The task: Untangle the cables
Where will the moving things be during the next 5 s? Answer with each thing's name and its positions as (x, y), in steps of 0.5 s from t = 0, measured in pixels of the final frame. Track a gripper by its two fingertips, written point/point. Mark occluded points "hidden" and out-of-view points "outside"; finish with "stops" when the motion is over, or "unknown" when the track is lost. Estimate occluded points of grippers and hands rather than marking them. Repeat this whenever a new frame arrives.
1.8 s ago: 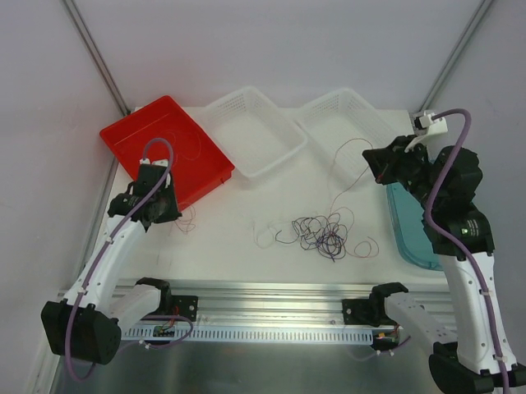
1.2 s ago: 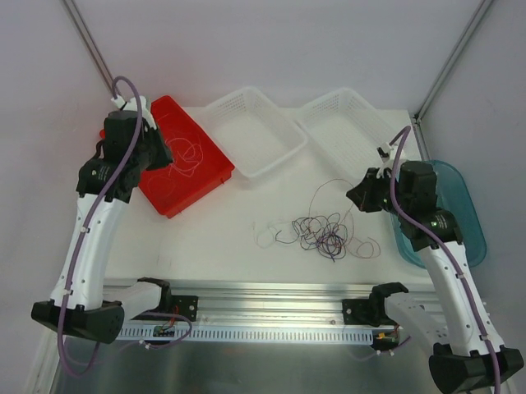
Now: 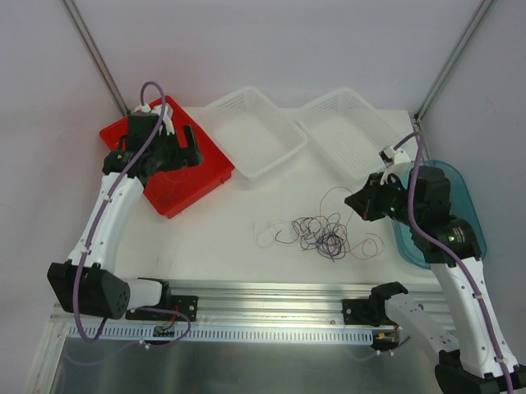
long thin orange cable: (348, 225) (327, 222) (324, 218) (323, 218) (322, 218) (324, 220) (324, 220) (312, 215) (298, 210) (294, 210) (293, 210)
robot's left gripper: (175, 163)/(203, 157) (234, 197)/(258, 208) (266, 208)/(287, 225) (283, 204)/(302, 224) (297, 214)/(314, 235) (306, 205)/(321, 216) (307, 207)/(307, 208) (286, 188)/(286, 188) (264, 178)/(264, 178) (261, 182)/(261, 182) (261, 183)/(261, 183)
robot's right gripper: (346, 199)/(346, 199) (310, 187)/(310, 187) (301, 176)/(301, 176) (297, 176)/(297, 176) (297, 174)/(297, 174) (296, 180)/(296, 180) (302, 178)/(315, 179) (338, 209)/(364, 212) (330, 245)/(347, 248) (325, 245)/(332, 246) (326, 248)/(327, 248)

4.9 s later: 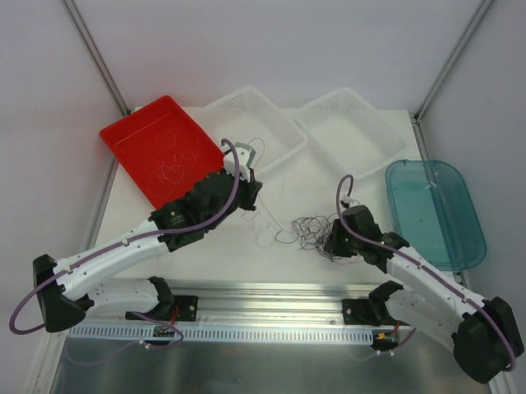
long thin orange cable: (293, 210) (292, 206) (284, 200) (273, 194) (265, 196) (264, 200) (263, 201) (263, 203) (264, 205) (244, 194) (206, 169)
robot's left gripper: (261, 182)/(261, 183) (262, 186)/(262, 186) (259, 186)/(259, 187) (264, 203)/(264, 203) (267, 204)/(269, 205) (272, 203)/(274, 204) (261, 205)/(267, 207) (263, 204)/(272, 207) (272, 204)/(272, 204) (251, 174)/(251, 174) (199, 120)/(199, 120)
robot's right gripper: (325, 248)/(327, 248) (338, 231)/(338, 231) (326, 200)/(326, 200) (275, 184)/(275, 184) (261, 184)/(261, 184) (258, 190)/(258, 190) (264, 187)/(264, 187) (263, 188)/(263, 188) (264, 191)/(265, 191) (313, 194)/(341, 193) (339, 219)/(370, 220)

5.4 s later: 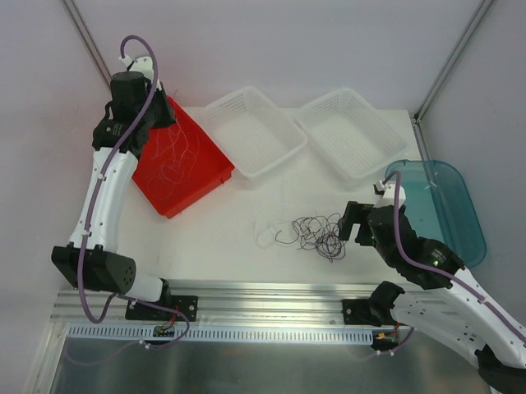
long thin orange cable: (176, 149) (181, 157) stops
thin white cable: (270, 233) (270, 233) (270, 233) (270, 233) (270, 233) (269, 233) (266, 227) (252, 176) (272, 146) (289, 170) (299, 209)
thin white cable: (311, 232) (311, 232) (311, 232) (311, 232) (311, 232) (311, 232) (310, 232) (302, 231) stops
robot's left gripper: (172, 111)/(173, 111) (155, 134)/(179, 128) (158, 162)/(187, 156) (190, 218)/(216, 220) (172, 210)/(201, 210) (170, 211)/(199, 210) (169, 211)/(198, 210) (169, 211)/(198, 210) (178, 209)/(206, 210) (199, 206)/(222, 211) (201, 208)/(223, 212)
robot's right gripper: (340, 221)/(371, 222) (336, 226)/(367, 226) (325, 229)/(355, 226) (283, 237)/(306, 225) (247, 239)/(262, 228) (245, 231)/(252, 226) (237, 217)/(237, 217) (230, 114)/(230, 114) (260, 85)/(260, 85) (305, 133)/(305, 133) (298, 191)/(298, 191)

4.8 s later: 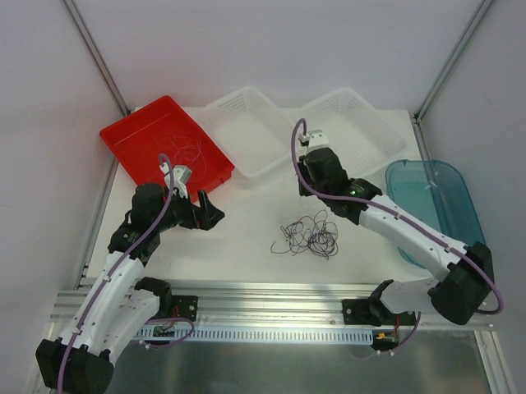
thin white cable: (298, 201) (322, 197) (384, 185) (427, 204) (426, 205) (417, 195) stops
thin white cable: (298, 231) (298, 231) (298, 231) (298, 231) (298, 231) (298, 231) (298, 231) (295, 228) (273, 213) (268, 215) (269, 216)
dark purple cable: (310, 239) (310, 239) (310, 239) (310, 239) (310, 239) (310, 239) (310, 239) (305, 236) (275, 219) (266, 220) (263, 219)
dark cable tangle: (313, 236) (313, 236) (313, 236) (313, 236) (313, 236) (313, 236) (313, 236) (306, 233) (274, 213) (269, 216) (265, 216)
robot's left gripper: (201, 208)/(223, 212) (201, 208)/(223, 213) (201, 208)/(223, 213) (200, 209)/(223, 214) (200, 209)/(223, 214) (200, 210)/(223, 215) (201, 211)/(223, 215) (201, 211)/(224, 215) (217, 214)/(238, 218) (240, 218)/(260, 224) (247, 220)/(261, 219)
robot's right gripper: (300, 177)/(300, 177) (309, 178)/(309, 178) (434, 119)/(434, 119) (485, 128)/(485, 128) (435, 170)/(461, 184) (344, 183)/(368, 185) (298, 225)/(308, 220) (297, 231)/(297, 231) (271, 197)/(271, 197) (265, 204)/(265, 204) (264, 210)/(264, 210)

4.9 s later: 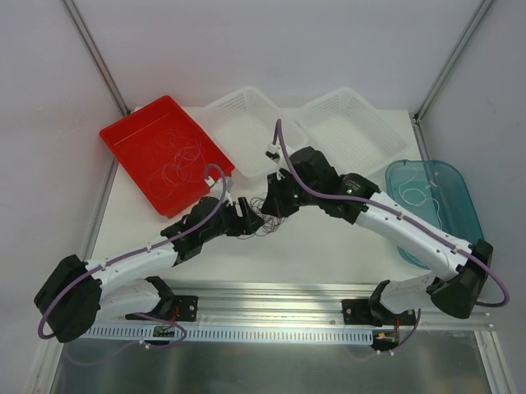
thin white cable: (266, 218) (284, 206) (294, 211) (295, 214) (317, 212) (367, 205) (408, 205) (418, 215) (427, 220) (420, 219) (420, 219)
dark purple cable: (262, 220) (266, 218) (281, 232) (281, 236) (274, 230) (261, 220) (247, 218) (243, 221) (240, 222) stops
dark cable tangle: (265, 216) (270, 214) (276, 222) (278, 222) (271, 219) (256, 212) (244, 209) stops
robot's left gripper: (247, 220)/(263, 220) (239, 219)/(243, 218) (242, 222)/(259, 221) (270, 235)/(287, 242) (275, 237)/(276, 237) (239, 224)/(240, 224) (225, 227)/(226, 227) (228, 232)/(230, 231) (231, 239)/(235, 238) (232, 241)/(237, 240) (229, 242)/(242, 240)
robot's right gripper: (263, 209)/(263, 209) (302, 195)/(302, 195) (304, 199)/(304, 199) (298, 203)/(298, 203) (309, 202)/(309, 202) (371, 190)/(371, 190) (407, 185)/(407, 185) (419, 172)/(419, 172) (446, 180)/(446, 180) (419, 188)/(440, 206) (323, 207)/(346, 209)

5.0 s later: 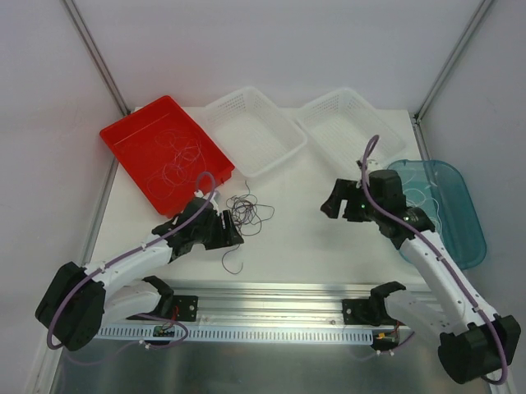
dark purple cable: (240, 224) (240, 224) (240, 225) (242, 223) (243, 220) (257, 205) (263, 208) (271, 228) (282, 239) stops
dark cable tangle: (245, 211) (245, 211) (245, 211) (247, 212) (257, 214) (311, 216) (325, 218) (325, 227) stops
robot's left gripper: (229, 242)/(242, 240) (237, 240)/(249, 238) (246, 235)/(247, 234) (246, 230)/(246, 230) (235, 211)/(236, 211) (184, 179)/(185, 179) (164, 172)/(165, 172) (202, 223)/(203, 223) (211, 226)/(236, 232) (263, 215)/(282, 228) (281, 232)/(281, 232)
robot's right gripper: (323, 207)/(345, 209) (295, 221)/(315, 219) (290, 224)/(310, 221) (249, 208)/(268, 204) (263, 216)/(265, 215) (334, 220)/(334, 220) (349, 223)/(351, 223) (346, 225)/(354, 226) (330, 215)/(355, 215) (331, 218)/(359, 217) (326, 222)/(353, 222)

